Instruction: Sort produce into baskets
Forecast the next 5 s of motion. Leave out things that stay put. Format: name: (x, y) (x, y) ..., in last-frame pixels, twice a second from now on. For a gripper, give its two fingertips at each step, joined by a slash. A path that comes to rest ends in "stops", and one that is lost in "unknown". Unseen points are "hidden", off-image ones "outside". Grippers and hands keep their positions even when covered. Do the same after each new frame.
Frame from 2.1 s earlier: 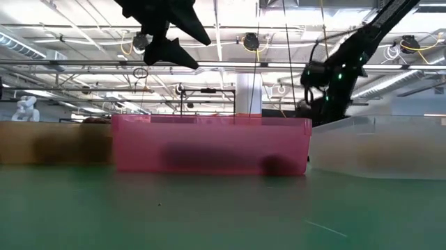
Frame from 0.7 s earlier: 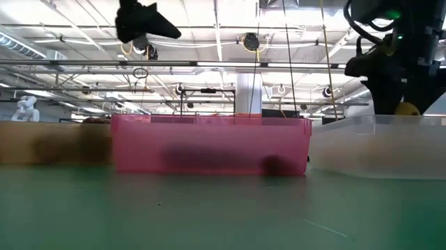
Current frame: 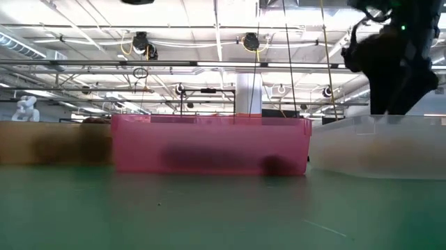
robot's left gripper: outside outside outside outside (104, 16)/(104, 15) (114, 36)/(114, 36) (115, 38)/(115, 38) (115, 40)/(115, 40) (115, 43)/(115, 43) (117, 45)/(117, 45) (112, 72)/(112, 72)
robot's right gripper: (377, 121)/(392, 126) (329, 31)/(336, 58) outside/(308, 18) (292, 4)/(292, 5) outside (345, 20)/(345, 20) (351, 43)/(351, 43) (358, 39)/(358, 39) (361, 64)/(361, 64) (363, 59)/(363, 59) (361, 72)/(361, 72)

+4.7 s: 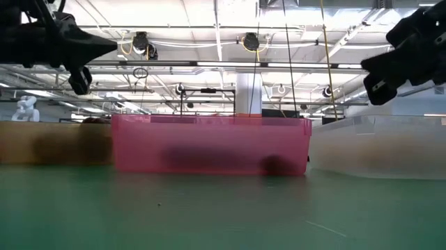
robot's left gripper: (116, 46)/(116, 45) (102, 70)/(101, 70) stops

